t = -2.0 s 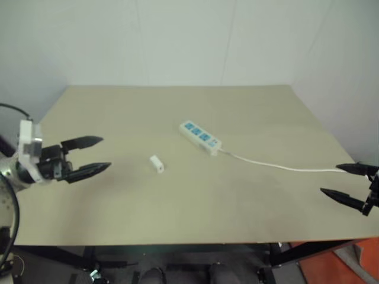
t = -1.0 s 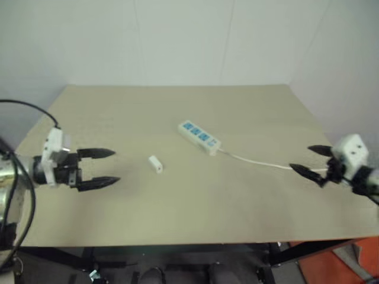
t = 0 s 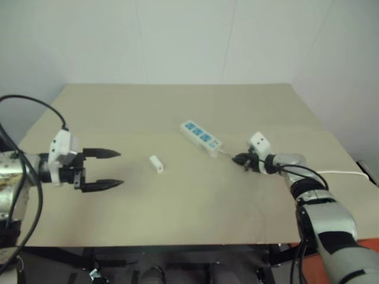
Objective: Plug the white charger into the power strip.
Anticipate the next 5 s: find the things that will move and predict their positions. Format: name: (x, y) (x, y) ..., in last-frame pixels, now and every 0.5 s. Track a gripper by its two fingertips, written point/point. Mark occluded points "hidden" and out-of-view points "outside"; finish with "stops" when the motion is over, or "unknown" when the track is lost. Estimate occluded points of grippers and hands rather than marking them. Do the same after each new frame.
white power strip with blue sockets: (201, 137) (203, 145) (205, 155) (206, 159) (206, 159) (206, 159) (206, 159) (204, 160) (203, 160) (212, 173) (197, 198)
left gripper: (121, 154)/(124, 182) (129, 147)/(131, 174) (138, 139)/(139, 165) (140, 138)/(140, 163) (137, 138)/(137, 164) (137, 140)/(137, 166) (134, 141)/(136, 167) (137, 141)/(139, 167) (137, 141)/(139, 167) (148, 133)/(145, 158) (175, 142)/(158, 164)
right gripper: (235, 156)/(232, 159) (235, 163)/(229, 168) (235, 172)/(226, 179) (236, 170)/(219, 182) (232, 164)/(213, 174) (229, 163)/(210, 171) (226, 167)/(207, 177) (220, 163)/(201, 171) (219, 163)/(201, 172) (231, 172)/(218, 187) (217, 188)/(212, 210)

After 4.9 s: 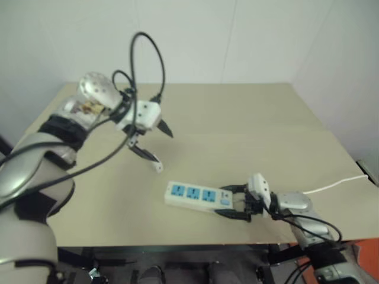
white power strip with blue sockets: (199, 198) (188, 198) (188, 198) (188, 198) (188, 198) (188, 198) (188, 198) (189, 196) (188, 193) (186, 192) (185, 192)
white charger: (157, 164) (157, 164) (157, 164) (157, 164) (157, 164) hidden hidden (189, 131) (184, 147) (187, 172) (194, 183)
left gripper: (174, 138)/(159, 162) (179, 157)/(155, 170) (178, 162)/(148, 173) (177, 166)/(145, 175) (176, 167)/(149, 176) (175, 165)/(156, 172) (173, 164)/(162, 168) (183, 145)/(178, 152) (187, 141)/(186, 151) (190, 163)/(192, 173) (198, 174)/(199, 185)
right gripper: (219, 188)/(214, 211) (208, 187)/(205, 209) (207, 187)/(204, 210) (207, 188)/(203, 210) (208, 188)/(203, 211) (208, 188)/(203, 211) (208, 188)/(203, 211) (208, 185)/(205, 208) (206, 181)/(205, 203) (203, 180)/(202, 202) (203, 180)/(201, 202)

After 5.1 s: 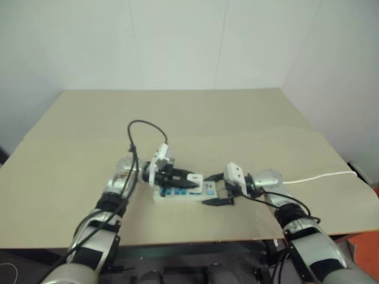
white power strip with blue sockets: (185, 192) (185, 192) (185, 192) (185, 192) (184, 193) (184, 193) (184, 193) (191, 192) (194, 191) stops
white charger: (195, 183) (195, 185) (195, 185) (195, 187) (194, 190) (195, 191) (194, 191) (201, 189) (206, 187) stops
left gripper: (198, 175)/(200, 186) (199, 177)/(200, 187) (198, 177)/(200, 188) (198, 180)/(199, 190) (197, 182)/(199, 193) (198, 183)/(200, 193) (195, 179)/(196, 202) (162, 171)/(165, 193) (147, 170)/(149, 192) (149, 167)/(150, 189) (152, 167)/(152, 188)
right gripper: (203, 180)/(201, 202) (203, 180)/(201, 202) (202, 180)/(200, 201) (202, 181)/(200, 202) (201, 182)/(200, 204) (202, 183)/(200, 204) (201, 183)/(198, 204) (216, 182)/(214, 204) (242, 180)/(241, 205) (267, 179)/(262, 206) (281, 179)/(274, 206)

